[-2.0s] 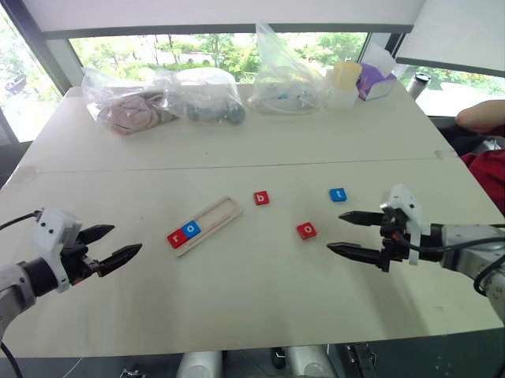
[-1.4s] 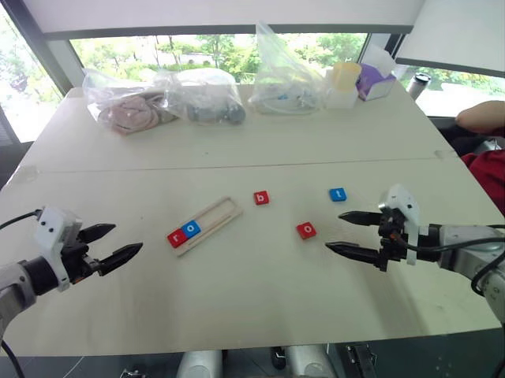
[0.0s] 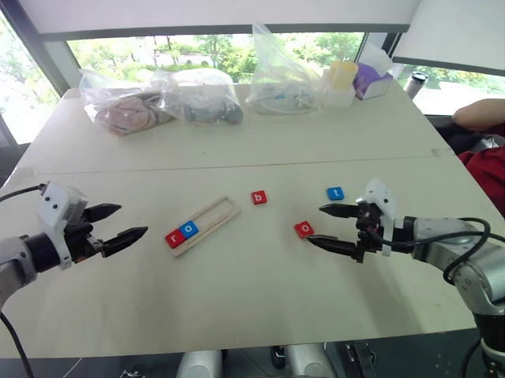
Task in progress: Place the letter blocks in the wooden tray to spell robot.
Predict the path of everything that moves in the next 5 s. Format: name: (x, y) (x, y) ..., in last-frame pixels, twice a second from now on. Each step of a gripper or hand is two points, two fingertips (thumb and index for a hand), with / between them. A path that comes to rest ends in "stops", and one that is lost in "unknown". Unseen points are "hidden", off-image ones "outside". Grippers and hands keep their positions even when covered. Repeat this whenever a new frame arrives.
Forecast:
wooden tray: (204, 226) (204, 226) (204, 226) (207, 228) (215, 239) (223, 248) (219, 250) stops
red letter r block: (176, 239) (176, 239) (176, 239) (179, 239) (182, 241) (192, 247) (187, 250) stops
blue letter o block: (189, 229) (189, 229) (189, 229) (193, 231) (200, 237) (209, 246) (204, 247) stops
red letter b block: (260, 198) (260, 198) (260, 198) (260, 198) (260, 198) (259, 198) (254, 198) (268, 205) (293, 217) (317, 230) (321, 233)
blue letter t block: (336, 194) (336, 194) (336, 194) (336, 194) (336, 194) (335, 193) (327, 191) stops
left gripper: (122, 206)/(148, 228) (157, 209)/(179, 237) (175, 221)/(195, 248) (182, 226)/(196, 250) (192, 227)/(194, 258) (197, 229)/(196, 265) (166, 213)/(174, 248) (168, 208)/(181, 239) (181, 208)/(195, 239) (195, 208)/(209, 239) (197, 214)/(210, 246)
right gripper: (319, 209)/(305, 237) (313, 203)/(302, 234) (284, 232)/(275, 272) (286, 229)/(274, 266) (299, 227)/(284, 260) (298, 221)/(280, 250) (269, 188)/(247, 211) (269, 194)/(257, 214) (291, 205)/(283, 225) (313, 217)/(310, 236) (318, 217)/(317, 240)
hand on the left: outside outside outside outside (503, 169)/(500, 185) (501, 178)/(490, 188) (498, 175)/(484, 186) (493, 173)/(480, 184) stops
hand on the right: outside outside outside (495, 190)/(498, 201) (486, 179)/(481, 186) (483, 179)/(478, 186) (482, 178)/(476, 185) (480, 176)/(473, 183) stops

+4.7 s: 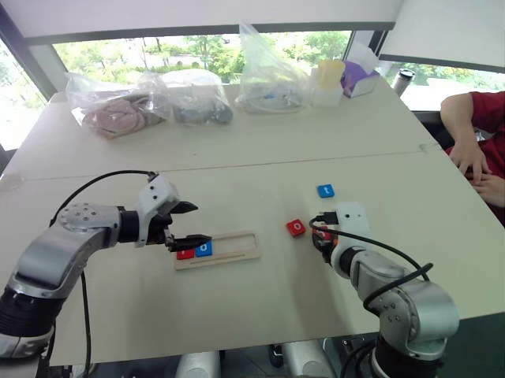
red letter b block: (321, 233) (321, 233) (321, 234) (318, 232) (289, 235) (243, 241) (223, 244) stops
left gripper: (198, 208)/(212, 238) (197, 219)/(209, 252) (196, 229)/(205, 266) (185, 238)/(194, 274) (175, 241)/(186, 277) (169, 242)/(181, 277) (167, 241)/(181, 276) (170, 238)/(184, 272) (172, 235)/(186, 269) (179, 231)/(193, 265) (202, 209)/(216, 243)
right gripper: (315, 219)/(312, 238) (321, 216)/(319, 241) (327, 214)/(326, 244) (318, 219)/(318, 242) (287, 226)/(288, 244) (242, 231)/(243, 250) (221, 233)/(222, 255) (219, 234)/(220, 264) (216, 235)/(218, 272) (228, 189)/(222, 225) (293, 200)/(280, 220)

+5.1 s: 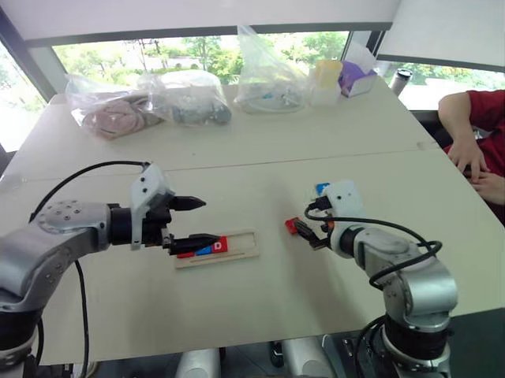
red letter o block: (295, 227) (301, 226) (312, 231) (324, 239) (324, 239) (323, 238) (293, 234) (245, 233) (238, 240) stops
left gripper: (207, 203)/(221, 238) (203, 210)/(217, 242) (204, 213)/(218, 244) (207, 221)/(217, 257) (201, 240)/(205, 281) (191, 250)/(196, 292) (182, 249)/(188, 289) (181, 244)/(189, 282) (183, 243)/(193, 279) (184, 239)/(195, 276) (209, 196)/(224, 231)
right gripper: (308, 206)/(294, 222) (302, 212)/(296, 227) (303, 219)/(298, 233) (321, 220)/(308, 242) (332, 217)/(323, 250) (322, 223)/(325, 252) (289, 226)/(291, 244) (241, 225)/(242, 244) (234, 232)/(234, 250) (230, 220)/(235, 254) (297, 185)/(290, 201)
hand on the left: (488, 170)/(475, 182) (491, 172)/(477, 184) (492, 173)/(479, 185) (493, 174)/(480, 185) (492, 172)/(479, 184) (484, 164)/(469, 176) (453, 135)/(435, 137) (412, 100)/(398, 91) (405, 101)/(399, 96) (400, 97)/(394, 91) (420, 121)/(408, 112)
hand on the right: (476, 173)/(468, 180) (478, 175)/(471, 182) (480, 176)/(473, 183) (480, 176)/(473, 183) (479, 175)/(472, 181) (471, 172)/(469, 180) (466, 174)/(472, 183) (476, 185)/(481, 193) outside outside outside

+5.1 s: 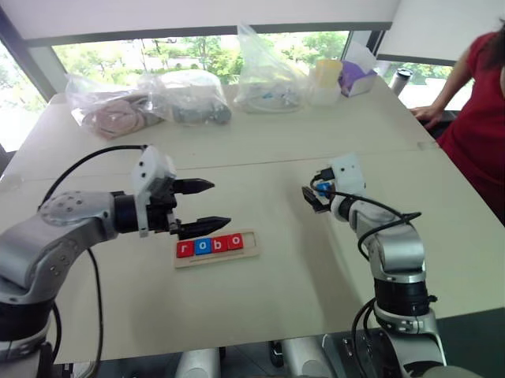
blue letter t block: (326, 191) (324, 195) (322, 198) (322, 227) (326, 241) (327, 243) (308, 231) (266, 238) (255, 239) (249, 240) (249, 240)
left gripper: (215, 185)/(231, 220) (210, 197)/(224, 232) (205, 209)/(216, 245) (205, 223)/(211, 262) (208, 232)/(210, 274) (207, 240)/(209, 283) (199, 239)/(201, 281) (192, 246)/(194, 289) (191, 246)/(197, 287) (193, 241)/(199, 282) (194, 236)/(201, 277)
right gripper: (314, 177)/(303, 187) (314, 181)/(307, 194) (315, 184)/(310, 201) (322, 204)/(313, 224) (340, 211)/(324, 237) (333, 224)/(323, 255) (307, 221)/(304, 242) (265, 229)/(266, 248) (252, 230)/(256, 248) (245, 230)/(248, 250) (240, 224)/(246, 253)
hand on the left: (425, 128)/(412, 118) (438, 142)/(429, 139) (451, 156)/(447, 159) outside outside outside outside outside outside outside outside

